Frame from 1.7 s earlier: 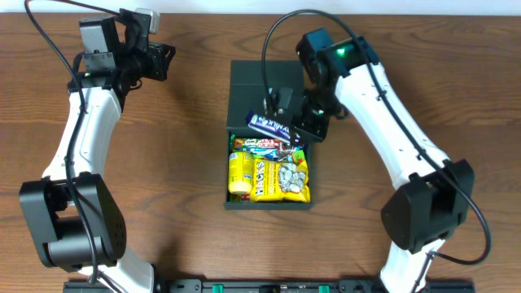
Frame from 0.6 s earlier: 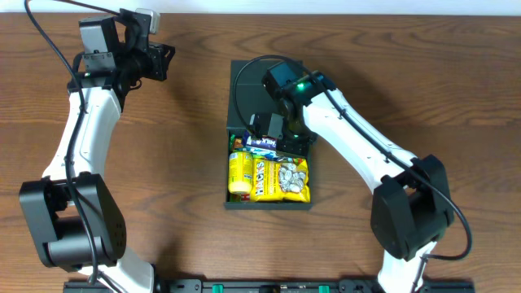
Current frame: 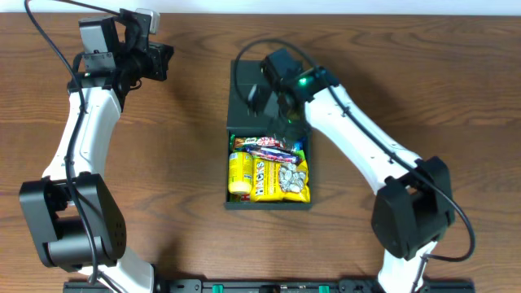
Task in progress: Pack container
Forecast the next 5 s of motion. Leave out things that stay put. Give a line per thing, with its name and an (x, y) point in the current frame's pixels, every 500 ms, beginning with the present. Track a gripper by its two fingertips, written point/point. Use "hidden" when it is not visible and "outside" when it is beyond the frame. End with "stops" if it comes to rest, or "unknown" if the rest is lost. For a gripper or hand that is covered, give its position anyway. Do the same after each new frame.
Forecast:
dark green box with hinged lid: (268, 135) (268, 135) (268, 135) (268, 135) (267, 135) (267, 136) (269, 121) (269, 113) (269, 120) (268, 126) (267, 129)
robot's left gripper: (169, 49)/(171, 49) (189, 60)/(190, 60) (220, 92)/(220, 92) (213, 104)/(214, 104) (224, 106)/(224, 106) (234, 95)/(235, 95) (238, 74)/(239, 74) (230, 71)/(230, 71) (217, 83)/(217, 84) (217, 101)/(217, 101) (213, 115)/(213, 116)
robot's right gripper: (279, 133)/(291, 108) (322, 82)/(322, 82) (310, 99)/(310, 99) (312, 108)/(312, 108) (305, 106)/(305, 106) (298, 104)/(298, 104) (306, 93)/(306, 93) (319, 88)/(319, 88) (327, 101)/(327, 101) (327, 109)/(327, 109) (328, 114)/(328, 114)

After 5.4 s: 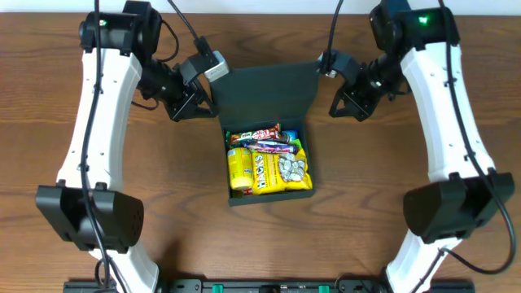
dark green box with hinged lid: (267, 130) (266, 129) (265, 129) (264, 129) (264, 129) (264, 128) (263, 123) (262, 113) (264, 115) (267, 144) (268, 160)
robot's left gripper: (216, 114)/(216, 115) (240, 123)/(240, 124) (243, 106)/(243, 107) (205, 92)/(206, 92) (211, 110)/(212, 110) (220, 106)/(220, 106) (233, 93)/(233, 92) (232, 66)/(232, 66) (230, 64)/(230, 64) (238, 91)/(238, 91) (229, 83)/(230, 83)
robot's right gripper: (331, 113)/(331, 113) (338, 110)/(338, 110) (353, 78)/(353, 78) (334, 69)/(334, 69) (316, 83)/(316, 83) (299, 97)/(299, 97) (283, 84)/(283, 84) (288, 66)/(288, 66) (292, 48)/(292, 48) (296, 38)/(296, 38) (314, 29)/(314, 29)

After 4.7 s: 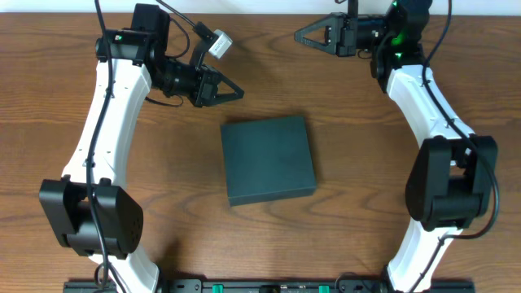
dark green box with hinged lid: (268, 160) (268, 160) (268, 160) (268, 160) (268, 158) (271, 147) (276, 144) (280, 141) (285, 138) (281, 138) (276, 139)
robot's left gripper: (241, 94)/(242, 94) (216, 87)/(217, 87) (217, 138)/(218, 138) (219, 136)/(220, 136) (223, 129)/(224, 129) (229, 116)/(229, 116) (241, 109)/(241, 109) (243, 108)/(244, 107) (243, 108)/(243, 107) (241, 106)/(242, 106) (237, 104)/(238, 104)
robot's right gripper: (297, 38)/(297, 38) (324, 53)/(324, 53) (326, 102)/(326, 102) (307, 129)/(307, 129) (304, 129)/(304, 129) (309, 117)/(309, 117) (320, 106)/(320, 106) (322, 102)/(322, 102) (320, 110)/(320, 110) (318, 113)/(318, 113) (315, 116)/(315, 116)

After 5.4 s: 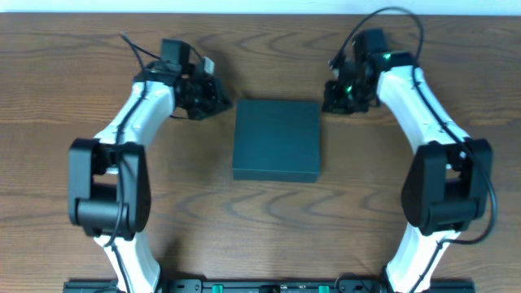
robot's left gripper: (227, 102)/(228, 101) (193, 87)/(194, 86) (183, 115)/(188, 115) (168, 106)/(201, 104) (166, 106)/(200, 103) (164, 115)/(198, 111) (127, 140)/(169, 136) (127, 175)/(167, 170) stops
robot's right gripper: (326, 104)/(326, 104) (362, 86)/(362, 86) (358, 133)/(377, 131) (348, 105)/(384, 106) (346, 113)/(381, 118) (345, 116)/(380, 121) (345, 117)/(380, 121) (345, 117)/(379, 122) (345, 117)/(379, 122) (345, 117)/(379, 122) (345, 122)/(379, 128)

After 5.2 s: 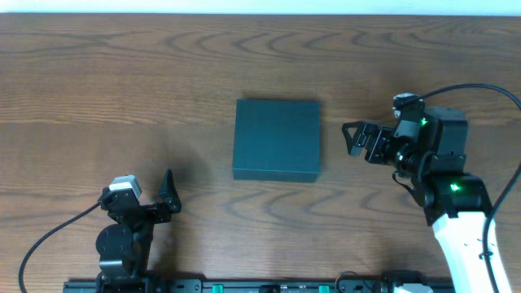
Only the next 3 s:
robot's right gripper: (345, 126)/(379, 132) (368, 150)/(414, 147) (377, 181)/(421, 184) (372, 182)/(415, 186) stops

